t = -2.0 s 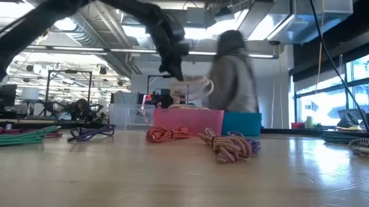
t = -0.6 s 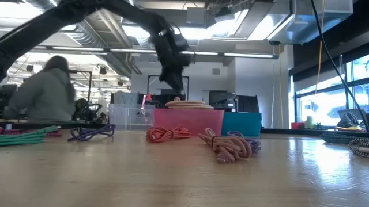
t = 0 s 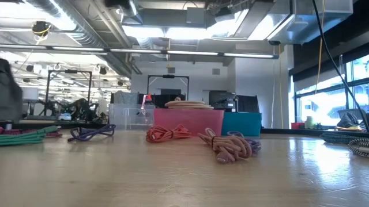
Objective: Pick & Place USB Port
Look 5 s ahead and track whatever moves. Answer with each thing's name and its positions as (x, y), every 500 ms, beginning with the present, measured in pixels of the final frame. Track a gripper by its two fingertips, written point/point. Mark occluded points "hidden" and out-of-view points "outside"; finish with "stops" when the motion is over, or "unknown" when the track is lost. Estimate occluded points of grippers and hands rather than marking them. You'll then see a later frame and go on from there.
magenta braided cable: (30, 133) (30, 133) (30, 133) (30, 133) (34, 133) (35, 133) (81, 63) (107, 67) (134, 72) (140, 85) (134, 102)
robot's left gripper: (128, 9)/(129, 1) (66, 36)/(72, 29) (30, 107)/(40, 101) (17, 116)/(27, 113) (22, 136)/(31, 134) (21, 136)/(22, 136) (99, 60)/(99, 60) (141, 32)/(141, 32) (150, 66)/(151, 66) (146, 87)/(147, 87) (139, 107)/(140, 107)

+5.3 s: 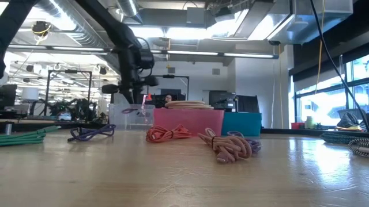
magenta braided cable: (130, 111) (131, 115) (132, 120) (134, 126) stops
dark purple cable: (92, 133) (92, 133) (92, 133) (92, 133) (92, 133) (92, 133) (92, 133) (91, 133) (118, 103) (138, 68) (141, 97)
robot's left gripper: (134, 110)/(135, 110) (131, 113)/(131, 113) (131, 126)/(132, 126) (132, 119)/(141, 118) (126, 69)/(135, 65) (99, 86)/(111, 84) (88, 112)/(102, 110) (84, 140)/(98, 139) (119, 106)/(120, 106) (139, 68)/(140, 68) (142, 98)/(143, 98)

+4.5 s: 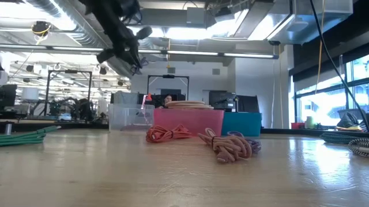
dark purple cable: (139, 66) (141, 99) (137, 116) (136, 123) stops
green cable: (21, 137) (21, 137) (21, 137) (21, 137) (21, 137) (21, 137) (21, 137) (21, 137) (21, 138) (22, 139) (30, 141)
robot's left gripper: (139, 69)/(140, 69) (142, 100)/(143, 100) (141, 120)/(142, 120) (139, 124)/(142, 124) (140, 109)/(147, 107) (96, 63)/(103, 61) (53, 73)/(62, 70) outside outside outside outside

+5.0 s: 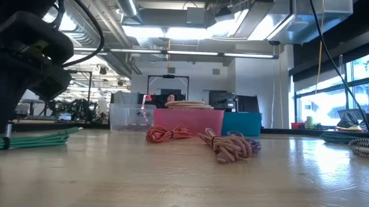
green cable: (30, 141) (33, 143) (116, 82) (182, 30) (205, 7) hidden hidden (268, 14) (260, 38) (249, 79) (239, 112)
robot's left gripper: outside (3, 163)/(7, 160) (127, 98)/(127, 98) (180, 9)/(180, 9) outside outside outside (199, 4)/outside (166, 28)/(169, 23) (160, 29)/(163, 25) (160, 28)/(163, 25)
robot's right gripper: outside outside outside outside outside outside outside (244, 2)/(245, 3) (219, 52)/(219, 52) (234, 101)/(235, 101) (231, 113)/(231, 113)

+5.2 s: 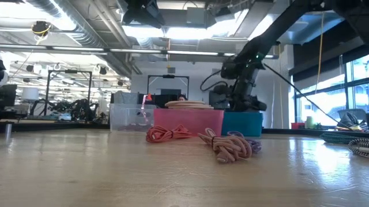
teal braided cable: (347, 139) (347, 139) (347, 139) (347, 139) (347, 138) (348, 138) (348, 138) (311, 77) (274, 16) hidden hidden
robot's left gripper: (160, 28)/(163, 25) (160, 28)/(163, 25) (160, 28)/(163, 26) (159, 32)/(162, 30) (162, 30)/(165, 27) (164, 28)/(167, 25) (165, 26)/(168, 24) (165, 26)/(167, 24) (168, 23)/(170, 19) outside outside
robot's right gripper: (231, 122)/(231, 122) (226, 126)/(230, 128) (232, 99)/(240, 101) (299, 60)/(309, 64) (359, 95)/outside (354, 116)/(364, 114) (368, 149)/outside (360, 132)/(361, 131) (267, 20)/(268, 21) outside outside

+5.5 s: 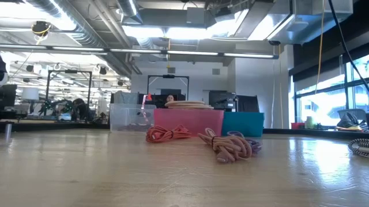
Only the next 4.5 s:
teal braided cable: hidden hidden hidden (194, 5) (170, 17) (158, 63) (147, 92) (138, 113) (136, 120) (137, 122)
robot's left gripper: outside outside outside outside (171, 18)/(172, 17) (162, 67)/(163, 67) (144, 97)/(145, 97) (138, 118)/(139, 118) (139, 125)/(140, 125) (136, 128)/(143, 127)
robot's right gripper: outside outside outside outside outside outside outside/(270, 0) stops

